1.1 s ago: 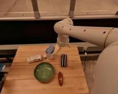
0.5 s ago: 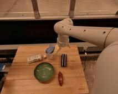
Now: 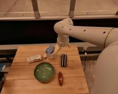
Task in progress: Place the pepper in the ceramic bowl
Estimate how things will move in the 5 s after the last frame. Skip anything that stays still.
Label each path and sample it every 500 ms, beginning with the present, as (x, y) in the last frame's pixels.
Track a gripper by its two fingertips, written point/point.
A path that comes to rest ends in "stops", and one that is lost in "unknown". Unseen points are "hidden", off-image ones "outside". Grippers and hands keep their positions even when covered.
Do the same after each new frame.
red pepper: (60, 79) (60, 79) (60, 79) (60, 79) (60, 79) (60, 79) (60, 79) (60, 79) (60, 79) (61, 79) (63, 78)
robot's right gripper: (56, 54)/(68, 48) (56, 54)/(68, 48) (56, 54)/(68, 48) (57, 56)/(68, 50) (55, 67)/(66, 62) (53, 73)/(64, 67) (53, 75)/(65, 69) (54, 75)/(65, 69) (55, 77)/(67, 71) (56, 79)/(67, 74) (59, 80)/(65, 78)

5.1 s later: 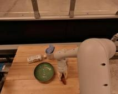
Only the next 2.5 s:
red pepper: (63, 78) (63, 77) (62, 73) (59, 69) (52, 68) (46, 68)
robot's right gripper: (60, 80)/(65, 78) (62, 77)/(63, 77) (63, 73)/(64, 73) (58, 69)/(59, 68) (50, 66)/(51, 65) (44, 68)/(44, 67)

